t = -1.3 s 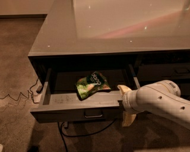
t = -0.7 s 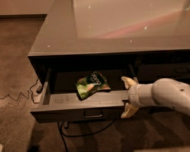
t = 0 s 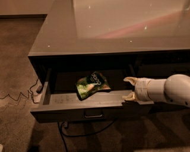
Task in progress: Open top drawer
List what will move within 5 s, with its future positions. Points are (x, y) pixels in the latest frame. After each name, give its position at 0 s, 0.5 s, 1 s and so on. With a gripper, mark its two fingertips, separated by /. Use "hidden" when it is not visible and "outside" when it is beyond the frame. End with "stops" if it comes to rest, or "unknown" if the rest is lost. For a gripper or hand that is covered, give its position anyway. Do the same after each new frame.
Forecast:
dark gray drawer: (92, 95) (92, 95) (92, 95) (92, 95) (92, 95) (92, 96) (92, 98) (92, 98) (92, 100) (93, 102) (93, 104)
green chip bag: (92, 85) (92, 85) (92, 85) (92, 85) (92, 85) (92, 86) (93, 88) (93, 88) (93, 90) (93, 92) (93, 94)
robot gripper: (124, 80)/(122, 97) (124, 84)/(123, 90) (124, 86)/(123, 88) (121, 89)/(121, 91) (117, 91)/(117, 93) (115, 94)/(115, 96) (116, 95)/(116, 97) (116, 96)/(116, 98) (117, 98)/(117, 100) (119, 101)/(119, 103) (119, 103)/(119, 105)

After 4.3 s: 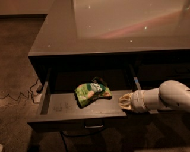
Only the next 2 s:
dark gray drawer: (93, 102) (93, 103) (93, 105) stops
robot gripper: (119, 101)/(119, 103) (119, 103)/(119, 105) (120, 105)/(119, 107) stops

